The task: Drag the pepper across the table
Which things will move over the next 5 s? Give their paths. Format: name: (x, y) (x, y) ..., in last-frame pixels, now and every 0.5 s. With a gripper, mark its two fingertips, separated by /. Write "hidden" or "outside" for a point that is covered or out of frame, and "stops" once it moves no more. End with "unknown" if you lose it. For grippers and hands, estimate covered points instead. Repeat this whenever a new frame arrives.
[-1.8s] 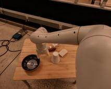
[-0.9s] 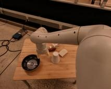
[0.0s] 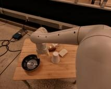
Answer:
robot's right gripper: (39, 58)/(49, 57) (39, 58)/(49, 57) (39, 58)/(49, 57) (39, 58)/(50, 57) (41, 55)/(51, 53) (43, 54)/(51, 49) (44, 53)/(51, 48) stops

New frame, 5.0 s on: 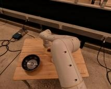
dark red pepper: (51, 50) (51, 50) (50, 51) (50, 51) (48, 50) (45, 49) (42, 48) (39, 48) (37, 47) stops
robot's right gripper: (45, 53)/(50, 48) (46, 52)/(49, 50) (48, 51)/(48, 50) (47, 50)/(47, 50) (45, 49)/(46, 48) (43, 48)/(43, 48) (39, 47)/(40, 47) (37, 47)/(37, 47) (35, 47)/(35, 46) (34, 49)/(37, 45) (33, 49)/(37, 44)

